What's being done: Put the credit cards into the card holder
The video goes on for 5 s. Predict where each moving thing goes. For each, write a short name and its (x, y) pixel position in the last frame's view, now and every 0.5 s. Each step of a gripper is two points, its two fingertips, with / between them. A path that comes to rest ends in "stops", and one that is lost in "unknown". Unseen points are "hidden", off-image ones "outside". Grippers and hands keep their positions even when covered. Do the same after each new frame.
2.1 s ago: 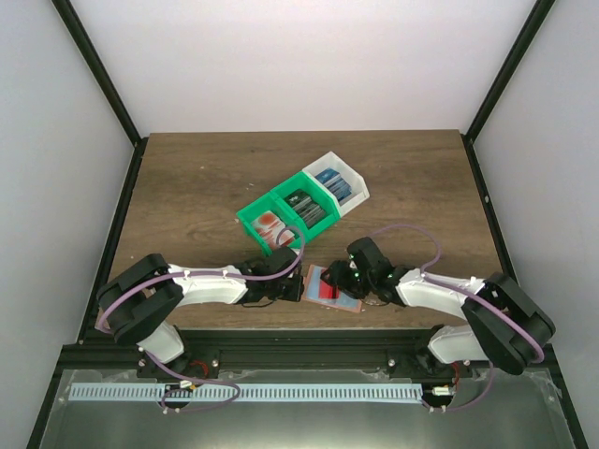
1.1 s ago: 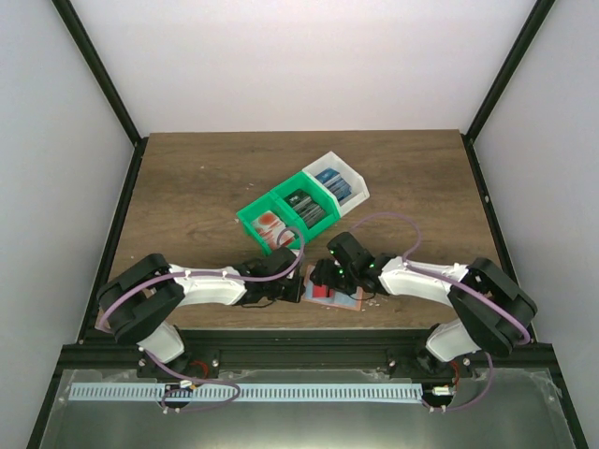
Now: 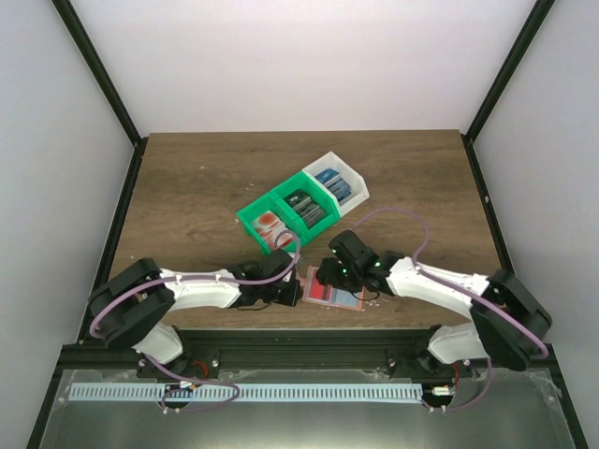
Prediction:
salmon pink card holder: (333, 288) (333, 288) (333, 288) (330, 285) (336, 284) (347, 286) (348, 287) (339, 287) (334, 288) stops
robot's left gripper: (300, 293)/(303, 294) (287, 281)/(301, 282) (299, 282)/(301, 282) (302, 270)/(302, 270) (314, 273)/(314, 273) (348, 295)/(348, 295) (351, 282)/(351, 282) (352, 280)/(352, 280) (349, 288)/(351, 290) (341, 283)/(350, 288) (325, 279)/(335, 282)
robot's right gripper: (317, 275)/(335, 280) (334, 269)/(352, 275) (342, 273)/(360, 279) (343, 271)/(362, 278) (346, 276)/(365, 282) (363, 282)/(381, 290) (347, 278)/(362, 286) (352, 275)/(367, 284) (352, 284)/(366, 289) (358, 269)/(374, 275) (353, 262)/(367, 266)

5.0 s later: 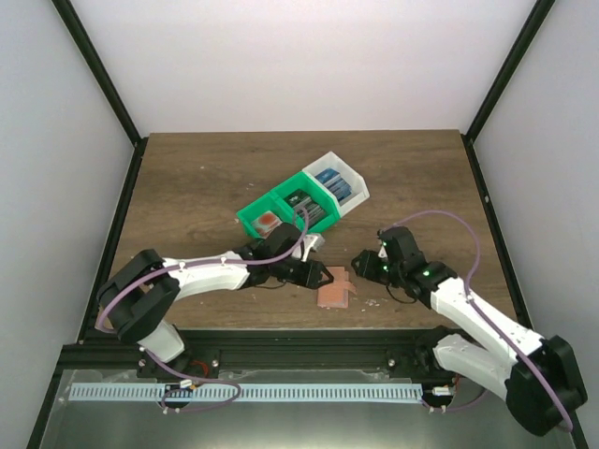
salmon pink card holder: (333, 287) (332, 288) (331, 286) (333, 279) (335, 264) (327, 239) (324, 233) (323, 234) (323, 227) (317, 219) (303, 216)
robot's left gripper: (323, 278)/(333, 280) (312, 283)/(323, 282) (319, 287)/(328, 285) (326, 285)/(328, 284) (331, 267)/(332, 268) (327, 231)/(328, 234) (316, 231)/(316, 234) (313, 235)/(314, 238) (310, 226)/(314, 233) (243, 183)/(265, 182) (280, 199)/(289, 186)
robot's right gripper: (352, 263)/(365, 267) (337, 284)/(345, 285) (336, 283)/(341, 283) (337, 280)/(345, 282) (334, 246)/(351, 245) (322, 216)/(338, 192) (325, 224)/(344, 188) (318, 240)/(329, 208) (325, 235)/(328, 229) (322, 218)/(325, 211) (310, 207)/(312, 201)

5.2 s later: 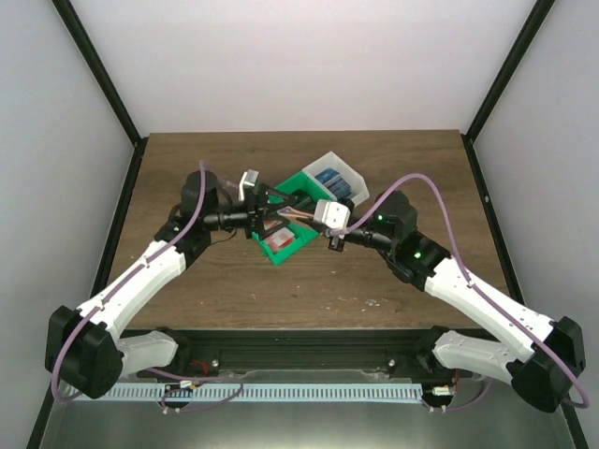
salmon pink card holder: (297, 214) (291, 228) (292, 232) (302, 234) (322, 262) (337, 280) (331, 285) (330, 285) (327, 281) (323, 281) (321, 283)
robot's left gripper: (290, 220)/(295, 200) (290, 229)/(290, 211) (289, 234)/(289, 224) (292, 227)/(292, 225) (316, 257)/(317, 257) (337, 281)/(339, 281) (303, 281)/(318, 280) (303, 287)/(318, 287) (306, 286)/(320, 287) (303, 283)/(318, 284) (304, 283)/(315, 283)
robot's right gripper: (298, 218)/(299, 212) (291, 233)/(291, 227) (287, 235)/(287, 230) (290, 243)/(298, 213) (339, 224)/(359, 226) (357, 256)/(375, 264) (344, 274)/(358, 279) (341, 286)/(354, 289) (346, 288)/(347, 288) (334, 278)/(335, 278) (328, 285)/(329, 285)

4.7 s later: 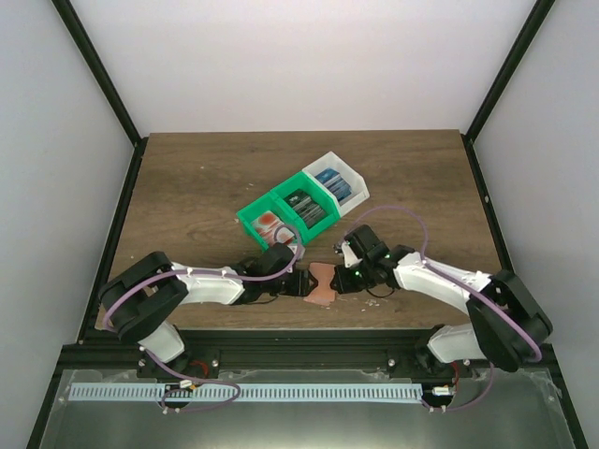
robot's right gripper: (331, 286)/(332, 286) (329, 280)/(330, 280) (325, 275)/(327, 275) (323, 274)/(326, 274) (325, 275)/(325, 275) (321, 274)/(321, 274) (319, 275)/(319, 275) stops

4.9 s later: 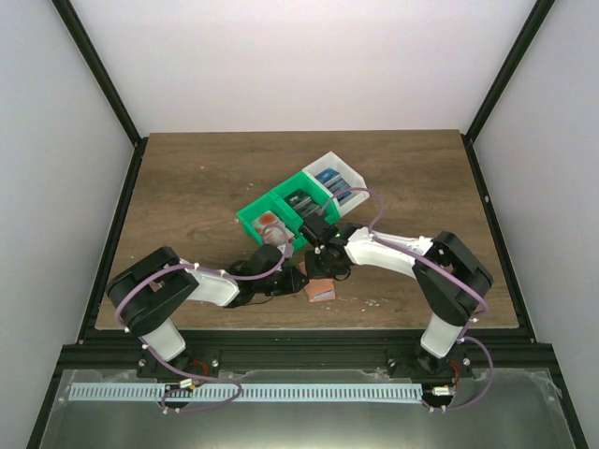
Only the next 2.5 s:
robot's left gripper: (306, 282)/(308, 281) (305, 282)/(309, 281) (301, 282)/(309, 280) (282, 263)/(302, 262) (222, 212)/(253, 211) (167, 206)/(203, 203)
robot's right gripper: (316, 278)/(316, 278) (307, 275)/(309, 275) (309, 272)/(319, 272) (333, 243)/(354, 246) (371, 223)/(402, 226) (411, 219)/(445, 225)

